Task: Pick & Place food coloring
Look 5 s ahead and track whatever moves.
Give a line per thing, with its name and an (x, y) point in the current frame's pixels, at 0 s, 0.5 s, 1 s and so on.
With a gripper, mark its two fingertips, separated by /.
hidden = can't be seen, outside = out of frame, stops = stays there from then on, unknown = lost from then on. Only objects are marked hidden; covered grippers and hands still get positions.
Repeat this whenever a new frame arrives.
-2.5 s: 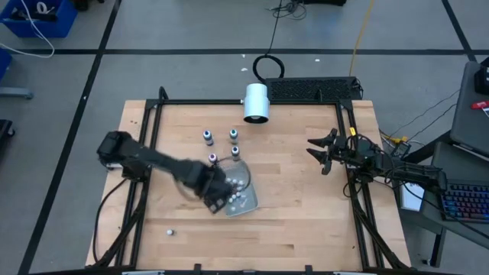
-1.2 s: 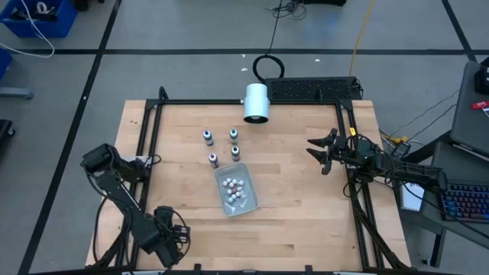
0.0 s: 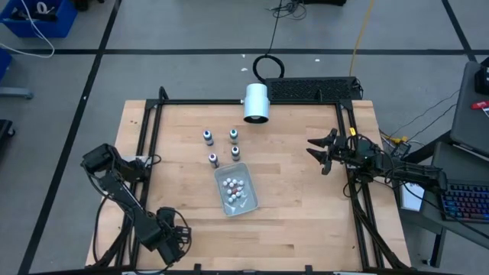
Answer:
robot's left gripper: (162, 233)/(175, 235) (163, 232)/(175, 234) (169, 231)/(174, 232) (182, 221)/(185, 222) (217, 175)/(218, 177) (236, 167)/(237, 169) (240, 171)/(241, 174) stops

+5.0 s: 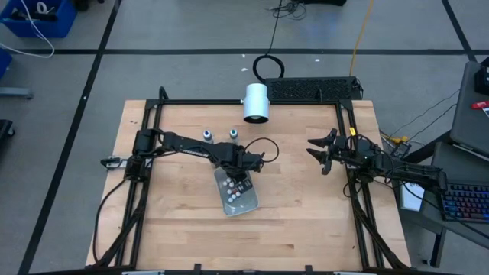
robot's left gripper: (238, 173)/(240, 177) (238, 174)/(240, 177) (237, 173)/(241, 179) (236, 170)/(241, 179) (224, 144)/(229, 154) (201, 133)/(207, 141) (198, 145)/(201, 154) (192, 149)/(193, 159) stops
robot's right gripper: (306, 149)/(308, 142) (306, 149)/(308, 142) (306, 149)/(308, 142) (306, 149)/(308, 142) (306, 149)/(308, 142) (306, 149)/(308, 142) (306, 149)/(308, 142) (306, 149)/(308, 142) (314, 140)/(314, 134) (324, 132)/(323, 127) (309, 125)/(311, 119)

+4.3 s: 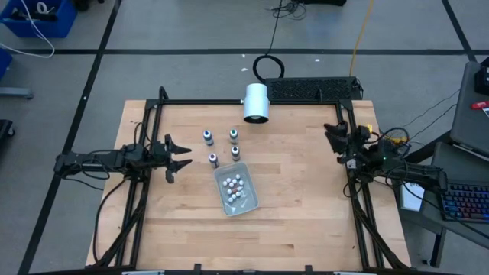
robot's right gripper: (323, 132)/(323, 126) (327, 127)/(327, 121) (261, 130)/(264, 122) (238, 146)/(240, 137) (233, 152)/(235, 141) (231, 153)/(233, 142) (233, 150)/(235, 139) (231, 152)/(234, 142) (231, 154)/(233, 144) stops

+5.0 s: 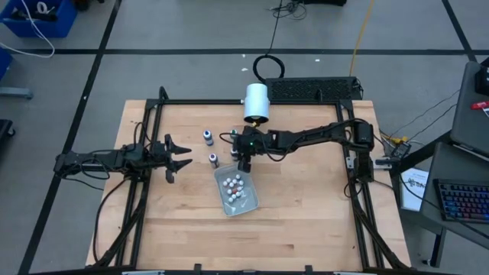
dark food coloring bottle: (235, 154) (235, 147) hidden hidden hidden hidden hidden (245, 200) stops
robot's right gripper: (230, 153)/(231, 146) (231, 149)/(231, 143) (245, 172)/(245, 166) (241, 198)/(240, 192) (240, 200)/(239, 194) (240, 200)/(240, 195) (239, 201)/(238, 195) (240, 204)/(239, 193) (239, 177)/(240, 165) (244, 125)/(247, 115) (235, 138)/(237, 128)

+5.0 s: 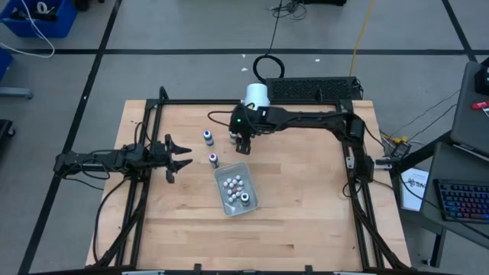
green food coloring bottle: (234, 137) (232, 136) (233, 136) hidden hidden hidden hidden (247, 169) hidden (248, 183) (249, 186)
robot's right gripper: (235, 138)/(237, 128) (232, 137)/(234, 128) (231, 135)/(233, 126) (230, 134)/(232, 124) (230, 134)/(232, 125) (228, 132)/(230, 126) (230, 145)/(230, 139) (248, 183)/(248, 176) (248, 196)/(247, 190) (247, 186)/(247, 179) (246, 185)/(245, 179)

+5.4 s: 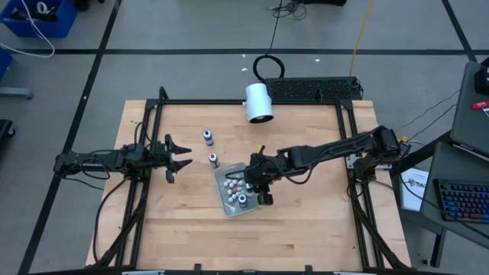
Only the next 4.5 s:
robot's right gripper: (246, 189)/(245, 183) (247, 191)/(246, 186) (245, 194)/(244, 188) (246, 193)/(245, 187) (247, 193)/(245, 188) (248, 200)/(246, 190) (250, 195)/(248, 184) (282, 158)/(285, 147) (298, 151)/(300, 143) (300, 148)/(302, 139)

